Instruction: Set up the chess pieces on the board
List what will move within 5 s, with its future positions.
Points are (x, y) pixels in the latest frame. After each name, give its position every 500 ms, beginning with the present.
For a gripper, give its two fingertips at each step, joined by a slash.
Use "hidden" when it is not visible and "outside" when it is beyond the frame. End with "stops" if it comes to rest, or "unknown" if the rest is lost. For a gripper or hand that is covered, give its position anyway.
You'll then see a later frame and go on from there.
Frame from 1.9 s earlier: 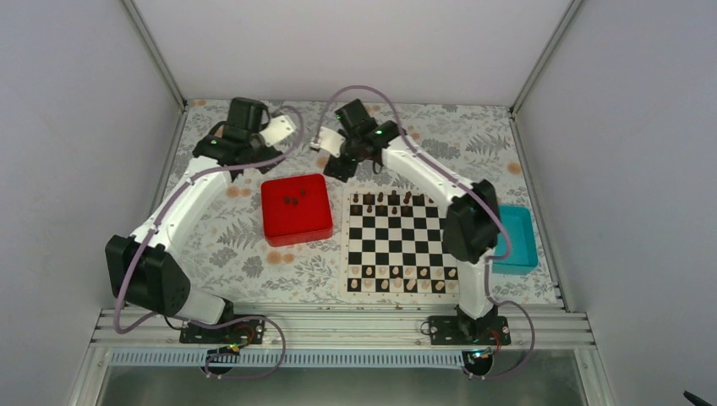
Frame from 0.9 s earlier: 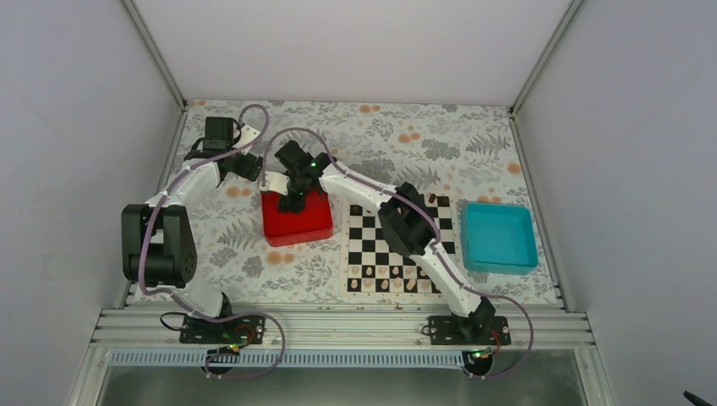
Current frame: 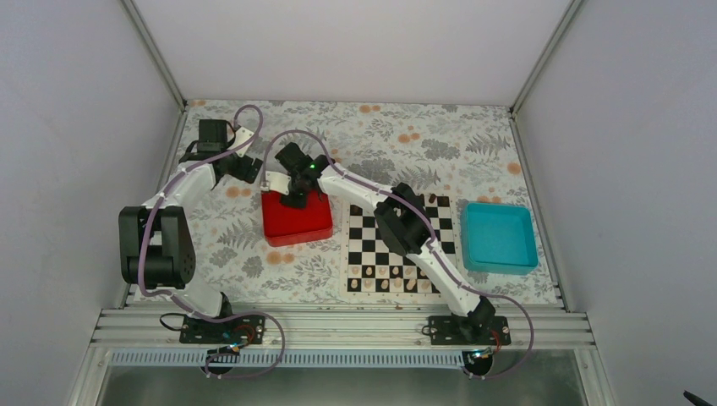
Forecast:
robot's right gripper: (284, 204)/(286, 195) (286, 193)/(287, 189) (366, 149)/(368, 146) (433, 200)/(435, 198) (426, 209)/(427, 208) (419, 209)/(420, 207) (416, 209)/(418, 207) (416, 208)/(421, 202) (349, 172)/(356, 152) (295, 203)/(299, 178) (292, 206)/(297, 182)

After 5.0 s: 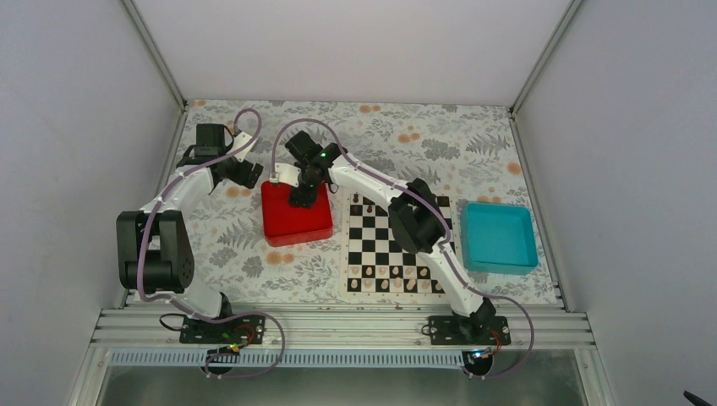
robot's right gripper: (292, 206)/(297, 182) (294, 209)/(297, 191) (294, 206)/(295, 200) (295, 201)/(296, 199) (371, 166)/(372, 164) (431, 205)/(433, 203) (430, 211)/(431, 209) (431, 211)/(433, 210) (424, 183)/(432, 175) (333, 178)/(339, 157) (300, 205)/(305, 181)

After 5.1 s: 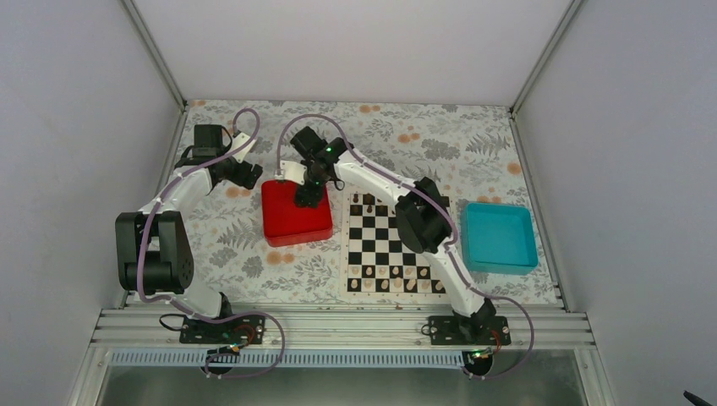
robot's right gripper: (299, 205)/(304, 181) (299, 206)/(304, 183) (300, 205)/(302, 196) (298, 200)/(299, 198) (316, 168)/(316, 167) (429, 177)/(431, 175) (444, 206)/(446, 205) (443, 209)/(444, 208) (442, 211)/(443, 210) (441, 213)/(444, 210) (445, 194)/(456, 184)

